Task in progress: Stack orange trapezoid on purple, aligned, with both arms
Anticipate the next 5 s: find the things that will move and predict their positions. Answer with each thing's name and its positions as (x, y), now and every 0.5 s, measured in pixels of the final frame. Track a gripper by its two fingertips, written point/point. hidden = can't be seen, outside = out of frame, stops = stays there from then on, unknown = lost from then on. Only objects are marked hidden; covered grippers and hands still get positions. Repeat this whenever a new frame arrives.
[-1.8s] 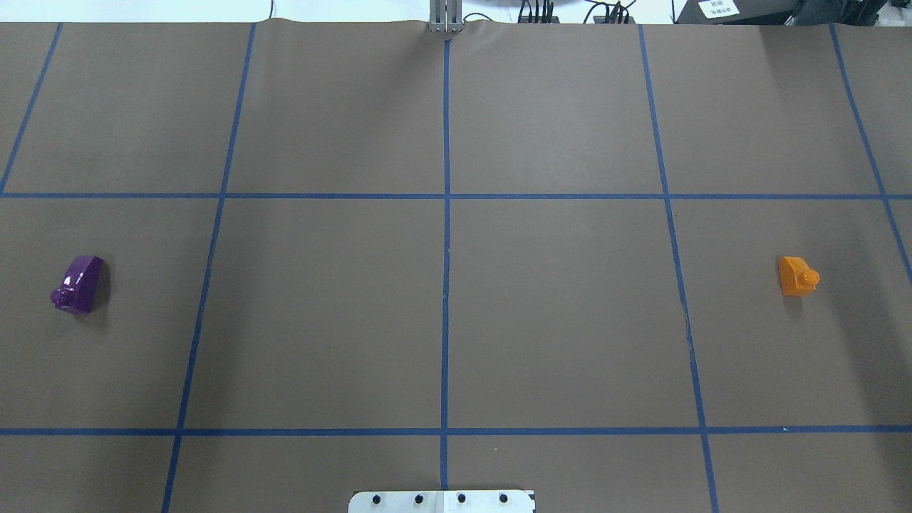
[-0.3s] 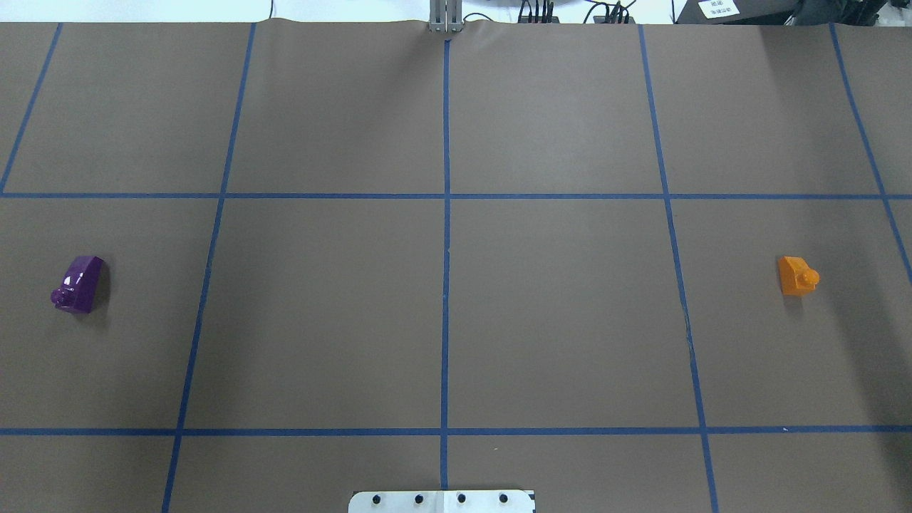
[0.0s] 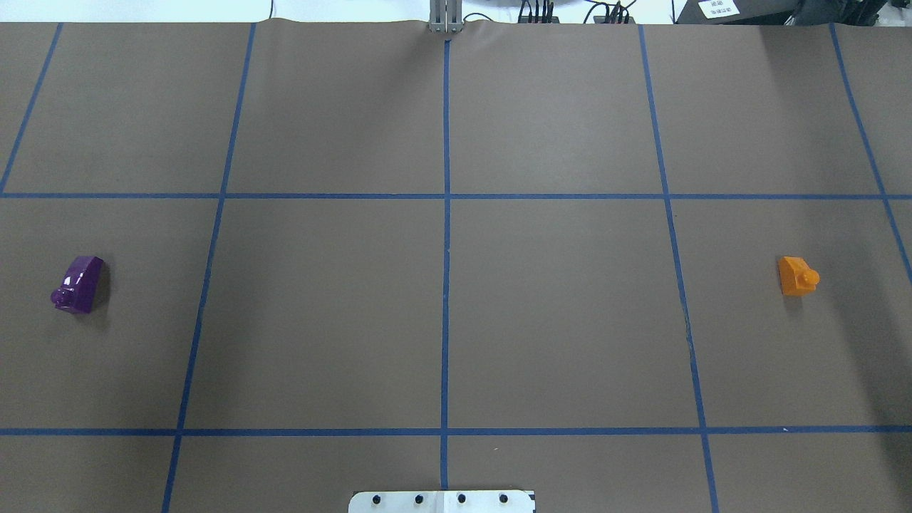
purple trapezoid block: (78, 285) (78, 285) (78, 285) (78, 285) (78, 285) (78, 285) (78, 284) (81, 280) (171, 273) (302, 277) (410, 285)
robot's left gripper: outside outside outside/(32, 255) (28, 264)/(78, 271) (42, 277)/(90, 286) (52, 285)/(88, 291) (58, 288)/(89, 294) (70, 287)/(90, 290) (135, 270)/(155, 273) (321, 291)/(343, 292) (412, 288)/(433, 288)

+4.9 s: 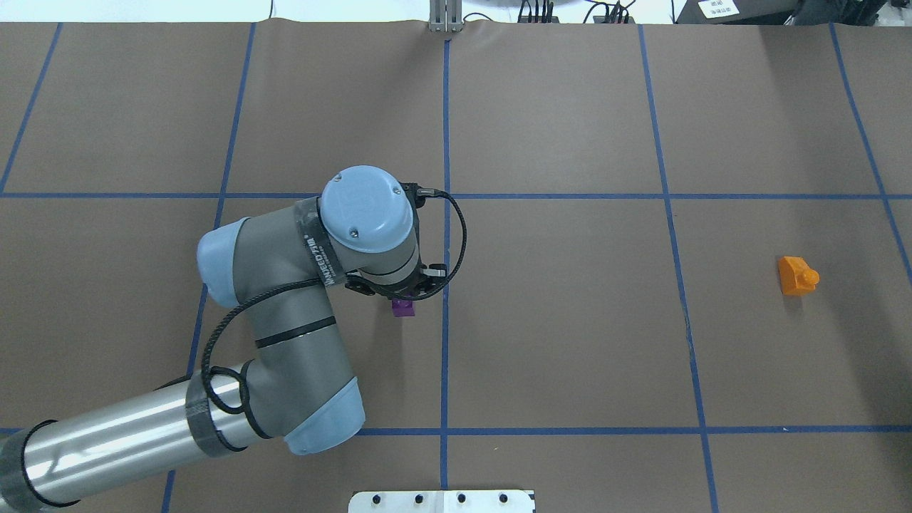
purple trapezoid block: (403, 285) (427, 283) (444, 283) stops
robot's left gripper: (395, 293)/(417, 292) (431, 284)/(451, 283) (438, 291)/(458, 291) (439, 294)/(459, 293) (439, 295)/(460, 295) (426, 289)/(474, 288) (370, 264)/(428, 271) (202, 224)/(258, 247) (46, 176)/(94, 210) (21, 172)/(68, 208) (21, 172)/(68, 208)
robot's right gripper: outside outside outside outside outside outside outside (879, 241)/outside (818, 249)/(869, 244) (789, 251)/(839, 250) (775, 265)/(819, 265)

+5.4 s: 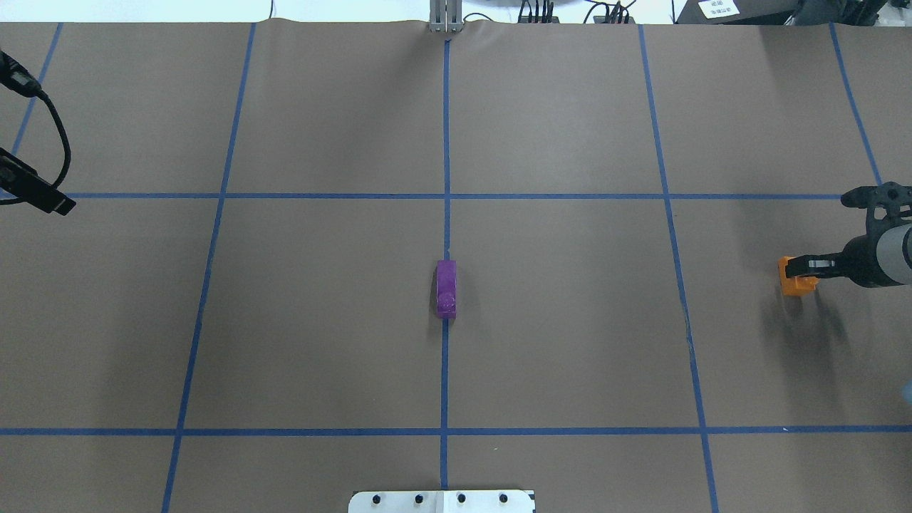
orange trapezoid block: (797, 276) (798, 276) (793, 275) (757, 255) (675, 235) (556, 242) (472, 277) (444, 282) (442, 282) (448, 285) (448, 287)
robot's left gripper: (22, 172)/(69, 208) (22, 172)/(69, 208) (22, 173)/(69, 208) outside/(34, 199) outside outside outside stops
robot's right gripper: (784, 270)/(823, 270) (783, 273)/(808, 273) (783, 274)/(802, 273) (751, 258)/(769, 257) (667, 218)/(688, 218) (546, 237)/(568, 236) (455, 274)/(478, 273) (427, 281)/(449, 281) (429, 279)/(451, 279) (438, 282)/(459, 282) (436, 282)/(457, 282)

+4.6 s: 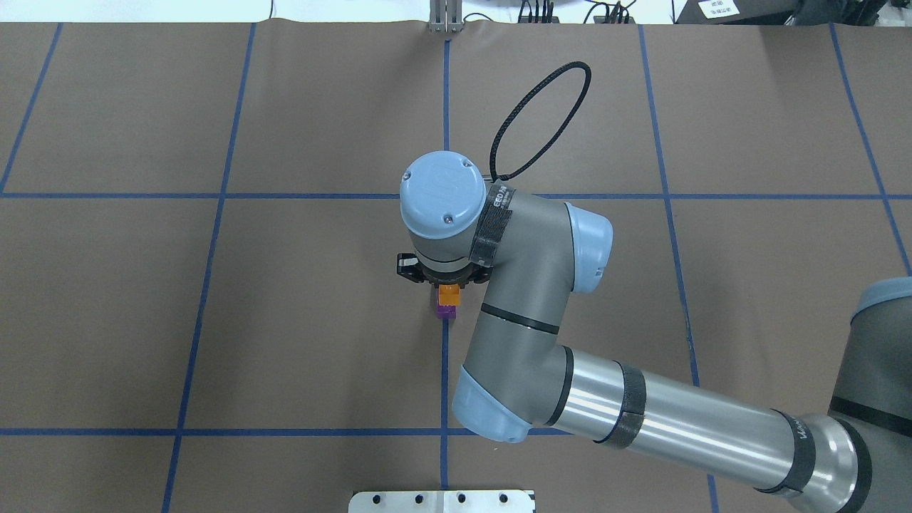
robot's right gripper: (438, 282)/(459, 282) (436, 283)/(457, 283) (438, 286)/(459, 286) (437, 292)/(458, 292) (439, 295)/(460, 294) (435, 296)/(456, 294) (434, 299)/(455, 296) (434, 302)/(455, 299) (436, 303)/(456, 300) (423, 301)/(466, 295) (417, 285)/(475, 278)

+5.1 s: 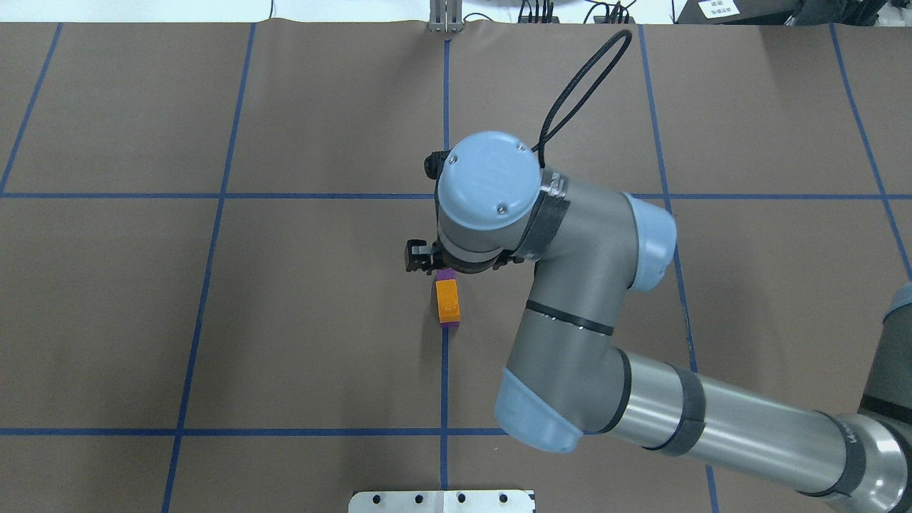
robot's right gripper: (429, 270)/(489, 265) (515, 200)/(579, 194) (665, 146)/(726, 134) (840, 167)/(902, 152) outside outside outside stops

